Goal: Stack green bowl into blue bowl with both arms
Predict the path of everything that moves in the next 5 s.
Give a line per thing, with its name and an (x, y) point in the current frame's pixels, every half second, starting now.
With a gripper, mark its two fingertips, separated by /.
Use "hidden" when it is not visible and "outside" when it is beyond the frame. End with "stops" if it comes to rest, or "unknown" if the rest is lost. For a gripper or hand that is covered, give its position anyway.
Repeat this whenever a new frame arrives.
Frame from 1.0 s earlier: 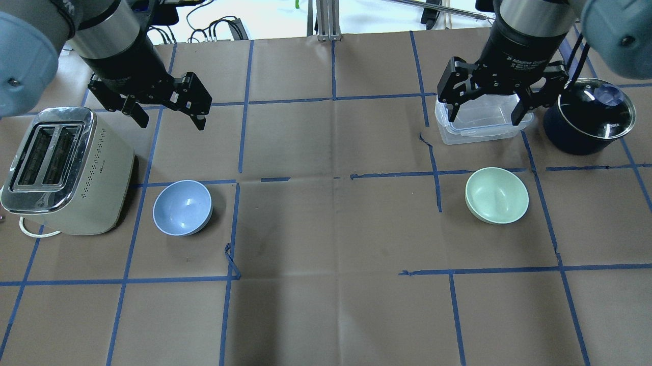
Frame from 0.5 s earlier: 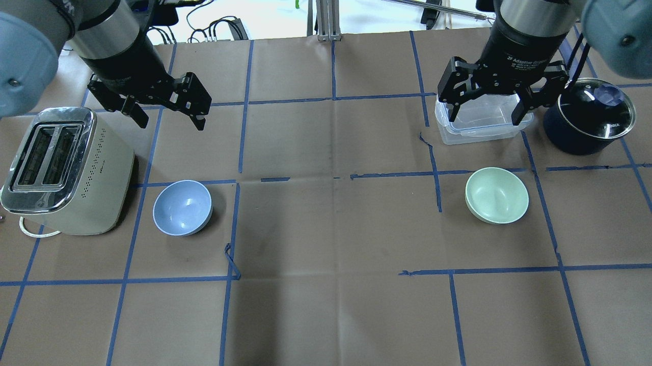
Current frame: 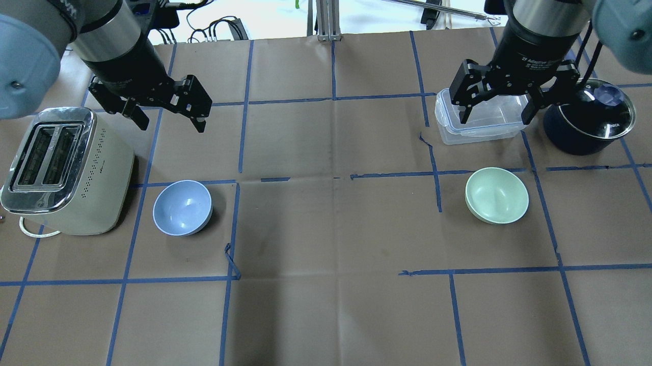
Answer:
blue bowl: (182, 207) (182, 207) (182, 207) (182, 207) (182, 207) (182, 207) (189, 195) (235, 180) (292, 174) (316, 173) (329, 173)
green bowl: (496, 195) (496, 195) (496, 195) (496, 195) (496, 195) (496, 195) (496, 195) (503, 194) (513, 172) (515, 160) (515, 150)
robot's left gripper: (148, 125)/(200, 127) (149, 127)/(202, 129) (164, 151)/(211, 153) (178, 196)/(217, 197) (190, 207)/(225, 207) (204, 206)/(215, 206) (211, 194)/(213, 193) (270, 174)/(272, 174) (332, 171)/(333, 171) (349, 173)/(350, 174) (336, 158)/(356, 160)
robot's right gripper: (462, 118)/(517, 119) (517, 135)/(568, 134) (527, 151)/(574, 150) (510, 169)/(553, 167) (498, 179)/(536, 175) (495, 190)/(532, 187) (506, 199)/(525, 197) (522, 187)/(524, 187) (536, 161)/(538, 161) (536, 148)/(538, 148) (538, 145)/(541, 146)

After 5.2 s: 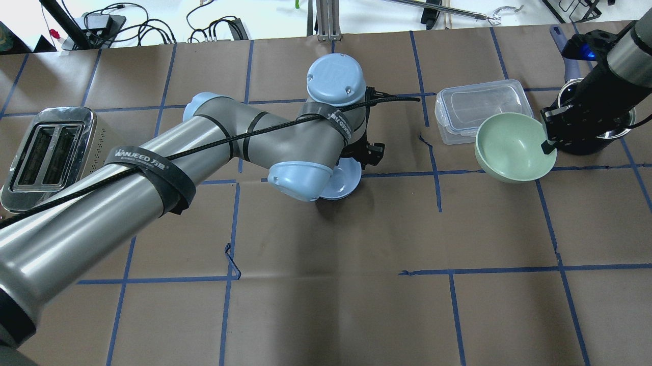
green bowl: (515, 147) (475, 140) (403, 142) (335, 158) (326, 169) (328, 171) (330, 170) stops
robot's left gripper: (320, 148)/(351, 151) (237, 137)/(285, 138) (167, 138)/(219, 136) (154, 139)/(207, 138) stops
robot's right gripper: (537, 145)/(540, 145) (503, 142)/(505, 142) (417, 147)/(419, 147) (360, 163)/(362, 164) (354, 172)/(356, 173) (354, 173)/(356, 174) (356, 171)/(358, 171) (356, 161)/(359, 162) (349, 147)/(378, 154) (375, 123)/(418, 133) (425, 124)/(476, 130)

